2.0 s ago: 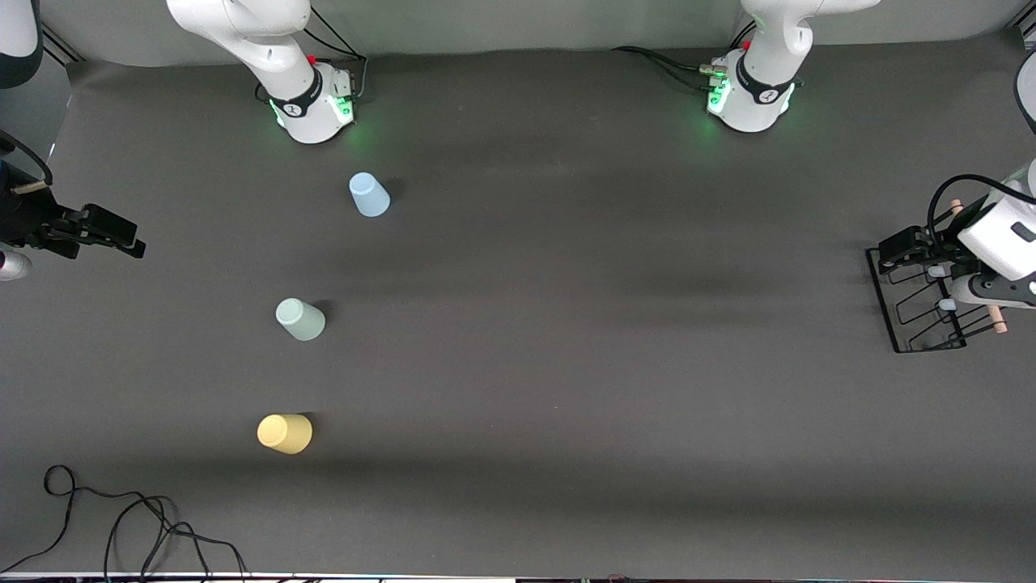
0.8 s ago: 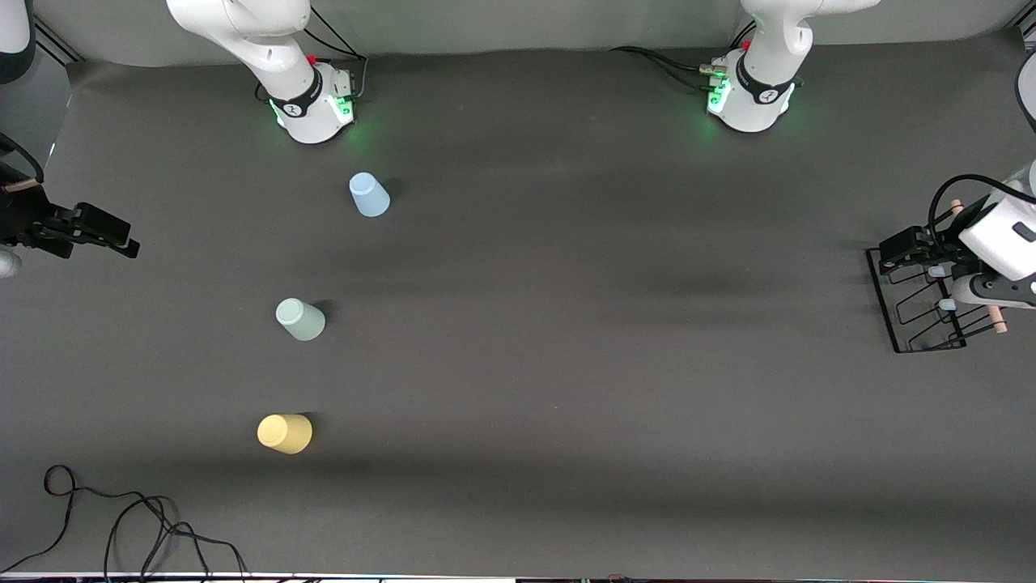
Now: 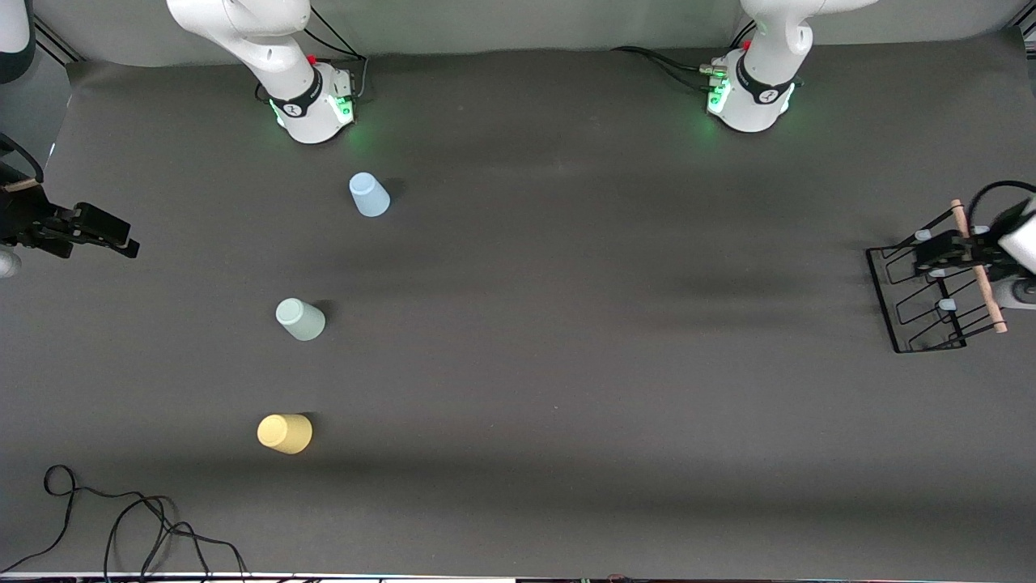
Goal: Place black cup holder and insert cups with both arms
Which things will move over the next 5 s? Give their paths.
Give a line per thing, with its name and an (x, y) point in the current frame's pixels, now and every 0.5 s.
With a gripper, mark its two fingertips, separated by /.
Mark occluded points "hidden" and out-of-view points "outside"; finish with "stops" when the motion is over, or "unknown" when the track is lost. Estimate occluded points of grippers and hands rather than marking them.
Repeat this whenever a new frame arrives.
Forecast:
black wire cup holder with wooden handle: (939, 285) (939, 285) (939, 285) (939, 285) (945, 283) (944, 288) (857, 303) (679, 293) (547, 293) (502, 289) (499, 288)
robot's left gripper: (919, 271)/(987, 275) (1007, 264)/outside (983, 263)/outside (962, 263)/(1000, 269) (970, 267)/(979, 268) (993, 268)/(1002, 270) (882, 287)/(893, 288) (685, 271)/(696, 271) (533, 266)/(543, 266) (486, 266)/(495, 266) (493, 277)/(538, 273)
robot's right gripper: (73, 252)/(134, 252) (73, 252)/(134, 252) (73, 252)/(134, 252) (73, 252)/(134, 252) (73, 252)/(134, 252) (73, 252)/(134, 252) (72, 252)/(133, 252) (73, 249)/(133, 250) (142, 226)/(199, 222) (186, 250)/(237, 246) (251, 303)/(294, 300)

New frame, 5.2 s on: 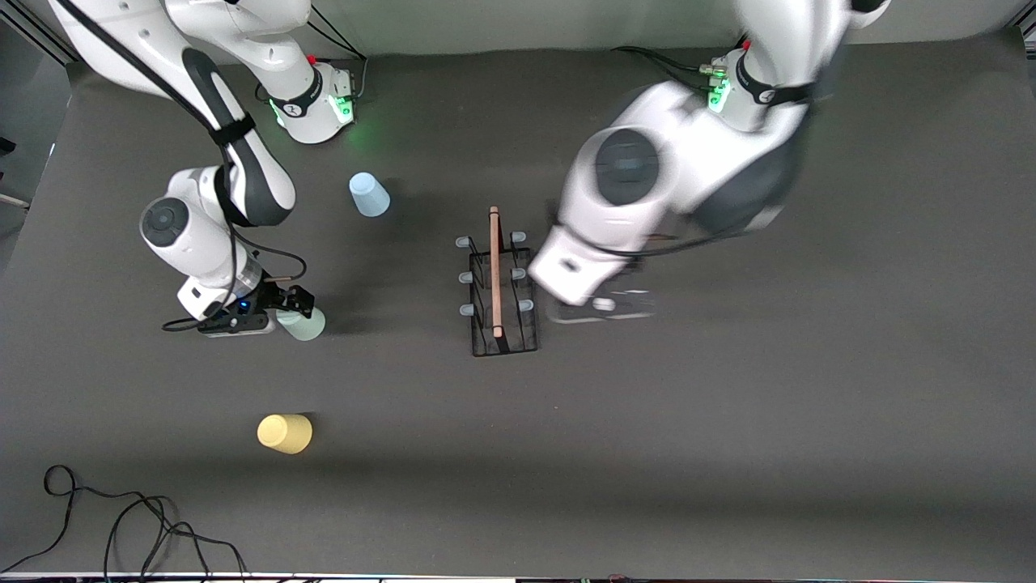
pale green cup: (300, 319) (272, 304) (245, 290) (230, 263) (320, 211) (426, 192) (452, 214) (461, 238) (467, 247) stops
robot's left gripper: (560, 281)/(617, 275) (763, 270)/(829, 275) (854, 270)/(918, 274) (858, 255)/(919, 259) (875, 249)/(942, 252) stops
robot's right gripper: (266, 317)/(307, 314) (276, 315)/(312, 313) (256, 305)/(287, 303) (182, 248)/(219, 249) (305, 189)/(336, 207) (433, 162)/(455, 186) (440, 196)/(460, 219) (453, 221)/(471, 244) (456, 228)/(476, 253) (413, 217)/(445, 255) (232, 292)/(282, 313)

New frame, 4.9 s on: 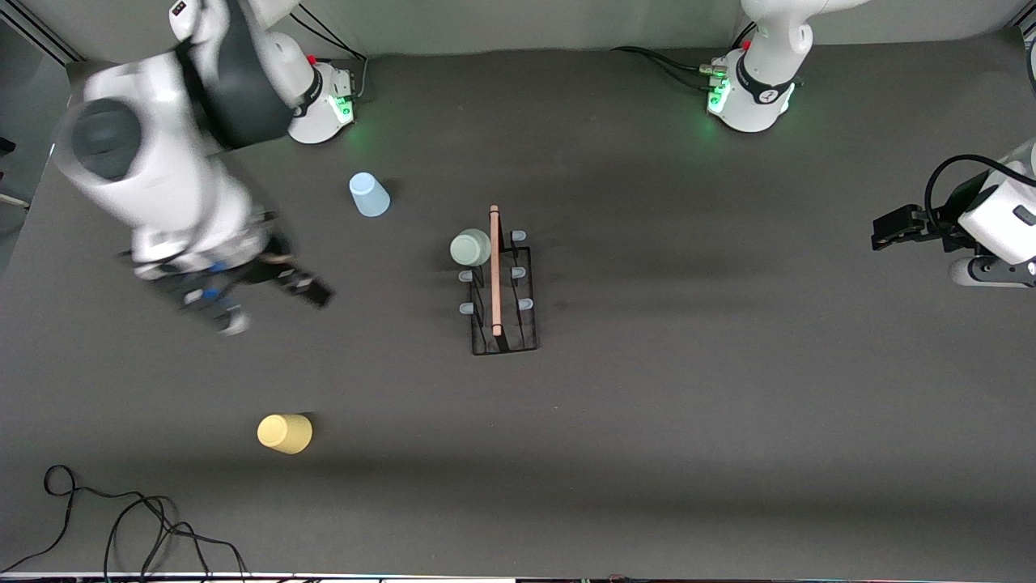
yellow cup: (285, 432) (285, 432) (285, 432) (285, 432) (280, 431) (234, 393) (233, 309) (352, 259) (427, 265) (448, 293) (465, 316)
robot's right gripper: (274, 277)/(320, 302) (147, 350)/(206, 351) (217, 408)/(266, 404) (246, 432)/(291, 428) (262, 439)/(293, 436) (209, 409)/(245, 407) (181, 288)/(219, 300) (346, 241)/(375, 268) (431, 251)/(453, 280) (441, 294)/(460, 321) (452, 301)/(470, 327)

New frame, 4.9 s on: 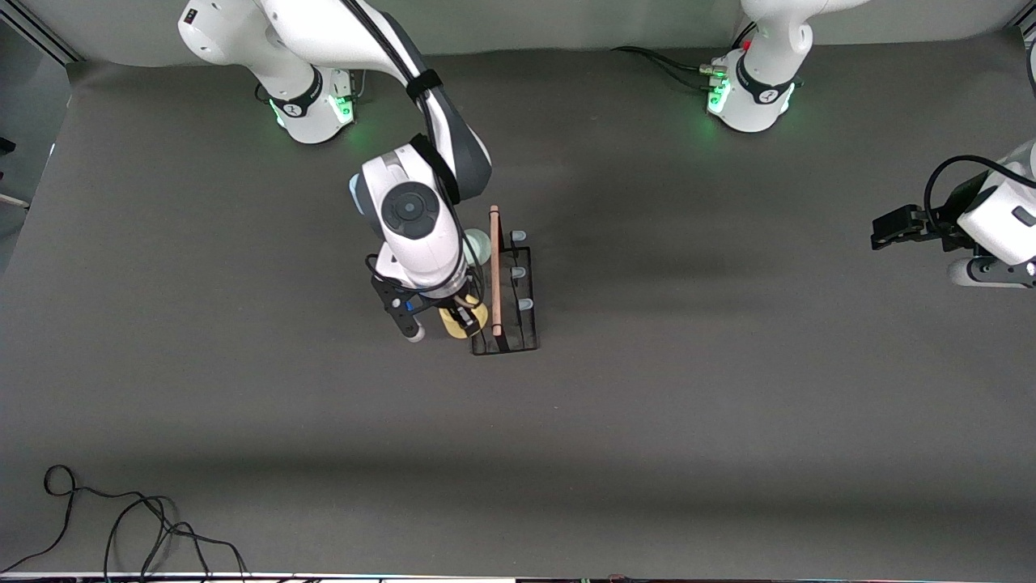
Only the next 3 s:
robot's right gripper: (449, 301)/(467, 327) (451, 300)/(473, 333) (427, 253)/(456, 296) (333, 208)/(372, 248) (209, 212)/(260, 237) (88, 235)/(146, 242) (71, 249)/(133, 245)

